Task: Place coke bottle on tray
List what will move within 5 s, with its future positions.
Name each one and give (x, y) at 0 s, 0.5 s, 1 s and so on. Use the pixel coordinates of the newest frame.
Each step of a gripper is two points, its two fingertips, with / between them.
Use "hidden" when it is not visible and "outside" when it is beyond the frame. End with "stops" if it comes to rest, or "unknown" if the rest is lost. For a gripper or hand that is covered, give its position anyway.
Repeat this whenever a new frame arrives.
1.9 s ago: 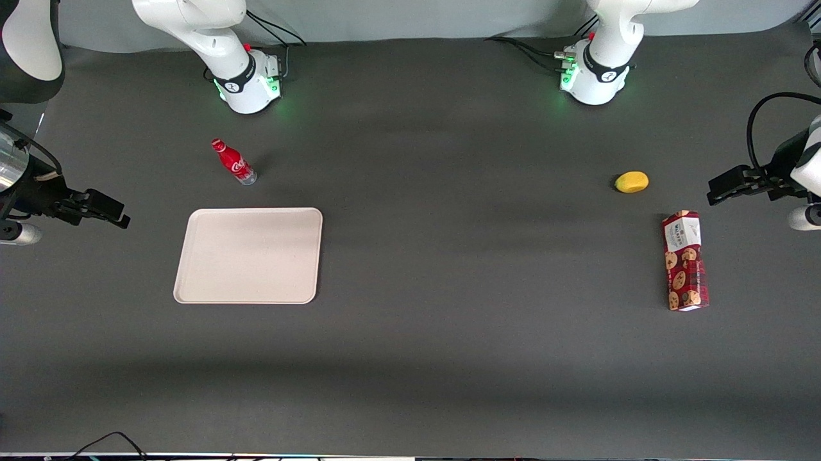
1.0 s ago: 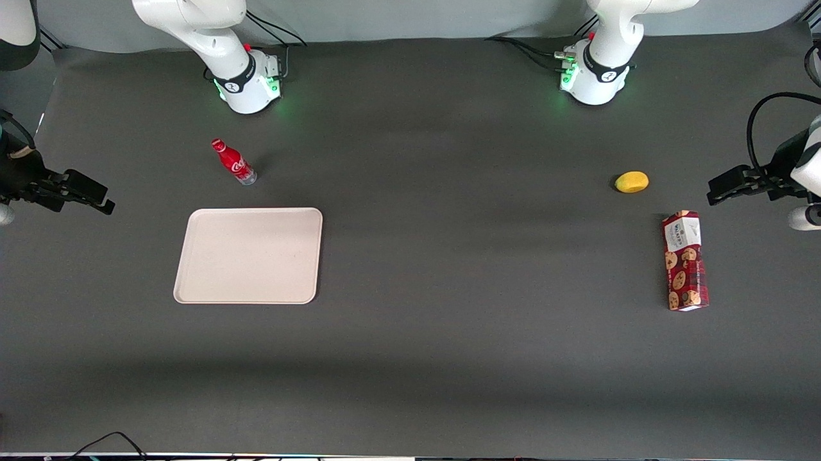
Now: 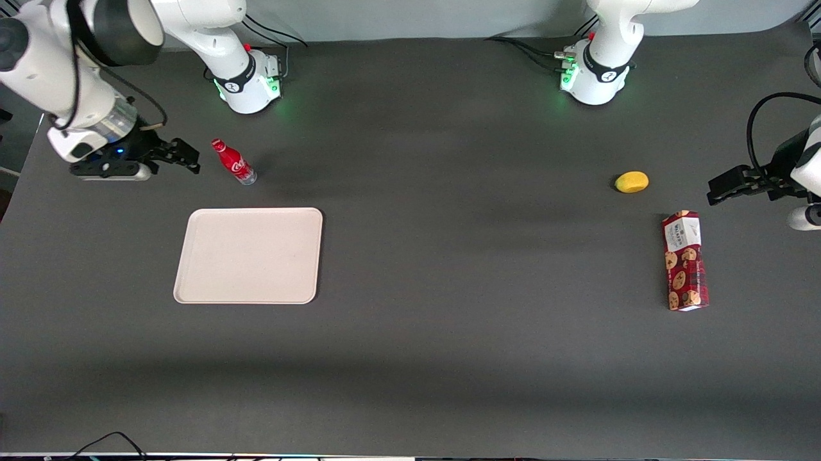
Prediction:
gripper: (159, 171)/(197, 171) (189, 163)/(223, 163) (199, 157)/(232, 158) (202, 152)/(233, 154) (208, 153)/(230, 155) (217, 154)/(223, 155) (217, 151)/(220, 151) (173, 127)/(203, 130) (124, 75)/(167, 77) (152, 100)/(192, 102) (184, 116)/(218, 117)

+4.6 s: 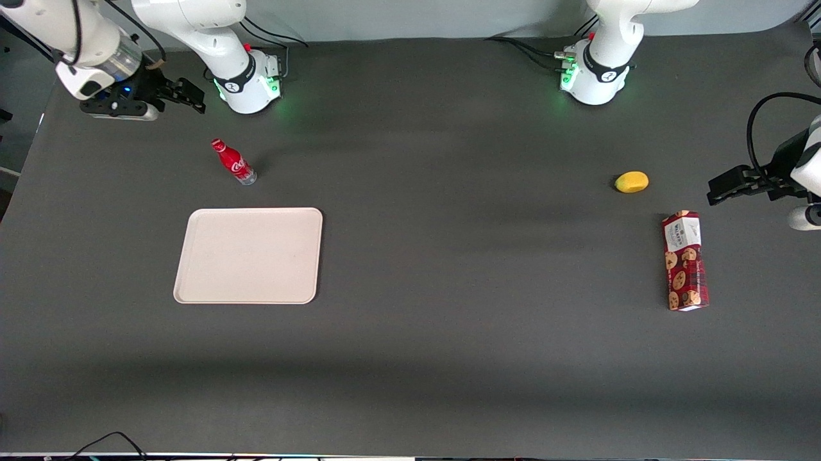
red coke bottle: (235, 163) (235, 163) (235, 163) (235, 163) (235, 163) (235, 163) (235, 163) (236, 163) (240, 163) (230, 161) (203, 157)
gripper: (165, 108)/(202, 110) (186, 119)/(220, 121) (190, 133)/(222, 135) (199, 143)/(229, 145) (203, 153)/(232, 156) (209, 152)/(237, 157) (212, 150)/(239, 155) (217, 149)/(239, 153) (224, 149)/(234, 152) (222, 144)/(232, 146) (187, 124)/(199, 125)

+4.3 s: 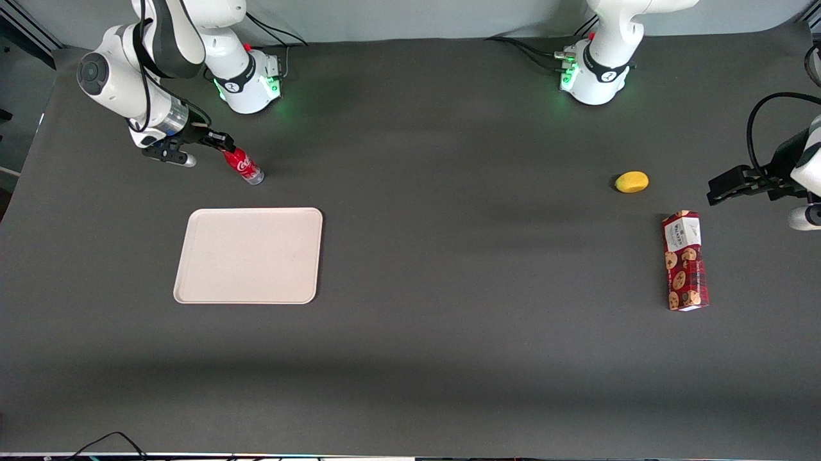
red coke bottle: (241, 163) (214, 158) (187, 154) (160, 150) (167, 218) (178, 254) (186, 268) (189, 269) stops
gripper: (224, 148)/(234, 150) (210, 137)/(221, 138) (157, 91)/(171, 90) (131, 120)/(147, 118) (132, 206)/(147, 204) (159, 240)/(172, 238) (161, 256)/(173, 254) (166, 257)/(179, 256) (167, 258)/(180, 256) (151, 263)/(185, 259) (122, 261)/(163, 255)

